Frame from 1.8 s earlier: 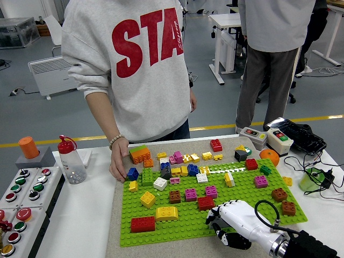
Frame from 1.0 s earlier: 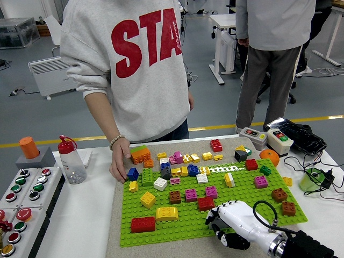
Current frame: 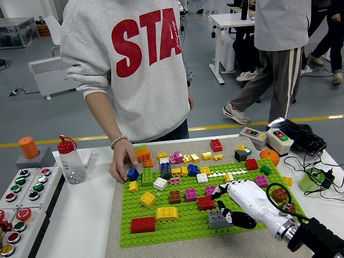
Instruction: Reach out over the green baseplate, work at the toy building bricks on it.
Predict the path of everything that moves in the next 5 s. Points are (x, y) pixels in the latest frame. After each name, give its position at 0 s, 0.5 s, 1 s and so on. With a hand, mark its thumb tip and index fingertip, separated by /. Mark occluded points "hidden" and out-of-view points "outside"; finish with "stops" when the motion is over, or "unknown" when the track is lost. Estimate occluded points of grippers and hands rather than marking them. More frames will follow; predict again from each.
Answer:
brown square brick: (289, 209) (289, 209) (289, 209) (289, 209) (289, 209) (289, 209) (289, 209) (289, 208) (285, 204) (265, 195) (230, 200)
white and black robot hand: (219, 202)/(212, 198) (251, 189)/(242, 175) (274, 199)/(271, 177) (290, 213)/(288, 191) (290, 216)/(289, 195) (289, 216)/(288, 195) (288, 216)/(288, 197) (287, 215)/(288, 200) (284, 211)/(284, 197) (264, 202)/(264, 188) (231, 208)/(228, 193)
human hand with bead bracelet on the left: (135, 163)/(126, 179) (138, 168)/(127, 180) (133, 165)/(130, 173) (133, 169)/(133, 182) (121, 164)/(115, 176) (107, 161)/(106, 176) (106, 163)/(106, 177) (106, 163)/(106, 177) (107, 164)/(107, 177) (110, 166)/(109, 179) (112, 167)/(110, 179)

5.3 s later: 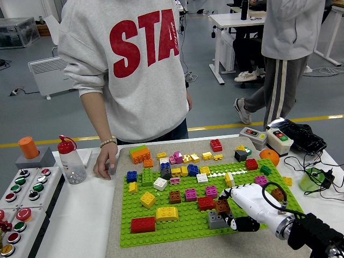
human hand with bead bracelet on the left: (112, 167)/(110, 179) (112, 167)/(110, 179) (112, 168)/(110, 179) (112, 168)/(110, 179) (112, 168)/(110, 179) (112, 168)/(111, 179) (112, 168)/(111, 178) (112, 168)/(111, 178) (112, 168)/(111, 178) (112, 168)/(111, 178) (118, 162)/(115, 174)
human hand with smartwatch on the right: (189, 106)/(189, 111) (189, 106)/(189, 111) (189, 106)/(189, 111) (189, 106)/(189, 111) (189, 106)/(189, 111) (189, 106)/(189, 111) (189, 106)/(189, 111) (190, 106)/(189, 111) (190, 107)/(189, 112) (190, 107)/(189, 113) (194, 119)/(199, 124)

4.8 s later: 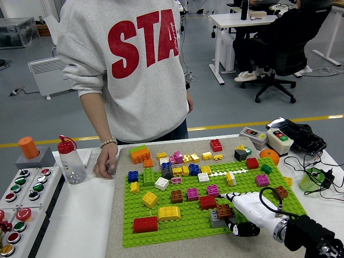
white and black robot hand: (226, 220)/(219, 196) (227, 218)/(219, 193) (227, 223)/(218, 194) (225, 220)/(216, 188) (223, 211)/(215, 190) (224, 204)/(218, 204) (225, 207)/(218, 207) (224, 210)/(218, 210) stops
human hand with bead bracelet on the left: (112, 168)/(111, 178) (126, 153)/(120, 167) (146, 151)/(140, 171) stops
human hand with smartwatch on the right: (190, 108)/(189, 113) (202, 135)/(214, 141) (202, 154)/(218, 165) stops

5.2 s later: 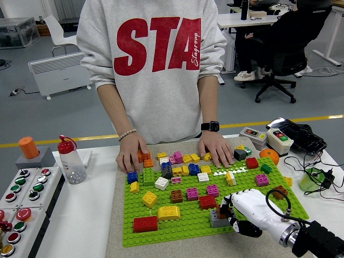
white and black robot hand: (227, 211)/(221, 212) (226, 212)/(221, 213) (226, 214)/(221, 214) (224, 209)/(218, 210) (223, 205)/(217, 205) (224, 208)/(218, 209) (225, 212)/(219, 213) (225, 213)/(220, 214) (224, 214)/(219, 215) (223, 209)/(217, 210) (229, 193)/(222, 193)
human hand with bead bracelet on the left: (146, 153)/(138, 173) (146, 153)/(138, 173) (146, 153)/(138, 173) (145, 153)/(137, 173) (125, 139)/(121, 155) (83, 106)/(87, 115) (59, 96)/(67, 102) outside outside outside outside
human hand with smartwatch on the right: (202, 156)/(219, 167) (202, 156)/(219, 167) (202, 156)/(218, 167) (201, 156)/(218, 166) (194, 143)/(212, 156) (180, 122)/(196, 139) (169, 137)/(183, 149) (132, 124)/(142, 135) (49, 98)/(51, 107) outside outside

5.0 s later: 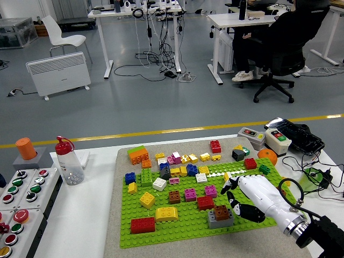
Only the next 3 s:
white and black robot hand: (229, 193)/(222, 193) (248, 166)/(242, 153) (313, 152)/(293, 142) (316, 160)/(302, 151) (317, 165)/(306, 153) (324, 168)/(313, 152) (329, 169)/(318, 150)

